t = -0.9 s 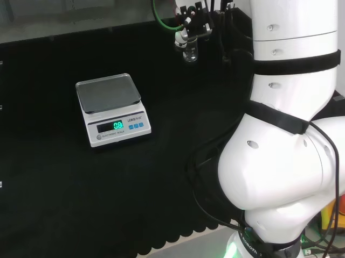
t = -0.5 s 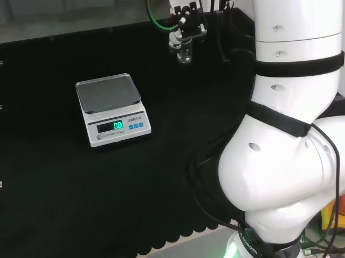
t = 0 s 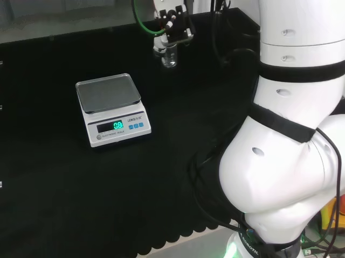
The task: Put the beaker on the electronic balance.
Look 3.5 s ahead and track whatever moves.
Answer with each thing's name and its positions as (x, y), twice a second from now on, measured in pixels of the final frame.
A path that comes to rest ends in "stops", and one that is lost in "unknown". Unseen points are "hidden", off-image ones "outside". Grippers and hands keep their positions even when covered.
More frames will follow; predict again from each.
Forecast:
clear glass beaker: (169, 54) (148, 63) (127, 72) (115, 76) (112, 79) (108, 82) (105, 85) (105, 85)
robot's hand: (165, 48) (141, 57) (122, 66) (109, 70) (100, 74) (96, 78) (97, 78) (86, 57)

